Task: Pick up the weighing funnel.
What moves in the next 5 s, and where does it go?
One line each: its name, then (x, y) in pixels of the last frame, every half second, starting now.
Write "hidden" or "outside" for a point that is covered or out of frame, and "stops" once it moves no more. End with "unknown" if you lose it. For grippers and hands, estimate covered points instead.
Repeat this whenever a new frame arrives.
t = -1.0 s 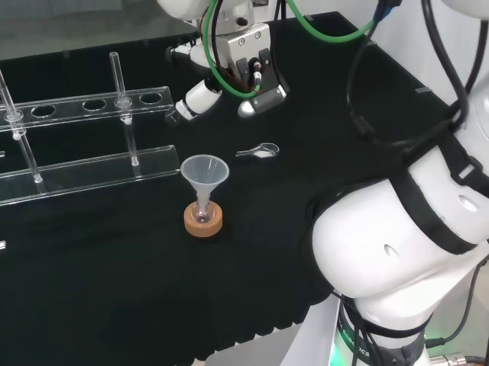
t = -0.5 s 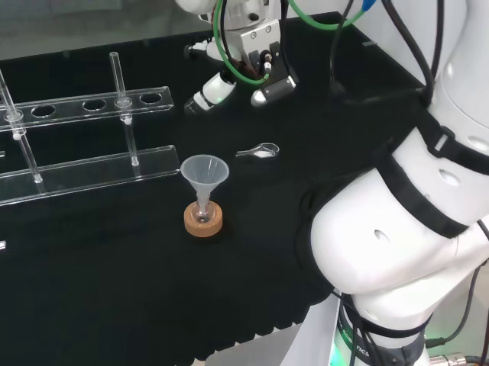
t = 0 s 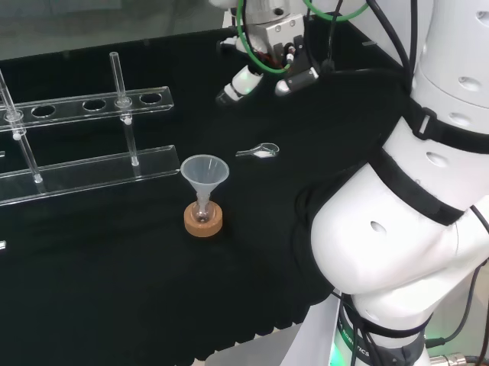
robot's hand: (225, 71) (244, 78) (254, 92) (262, 103) (246, 107) (244, 126) (250, 142) (256, 145) (263, 152) (268, 151) (268, 151)

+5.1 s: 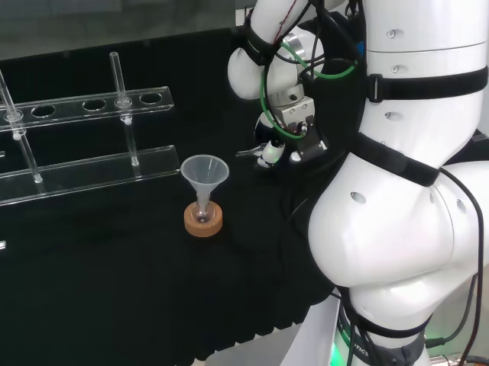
clear glass weighing funnel: (260, 150) (260, 150) (260, 151) (260, 151) (260, 151) (263, 151) (266, 149) (262, 146) (264, 135) (265, 122) (265, 116)
robot's hand: (268, 151) (264, 150) (264, 150) (265, 152) (265, 152) (267, 153) (267, 152) (263, 150) (265, 140) (266, 125) (269, 112)

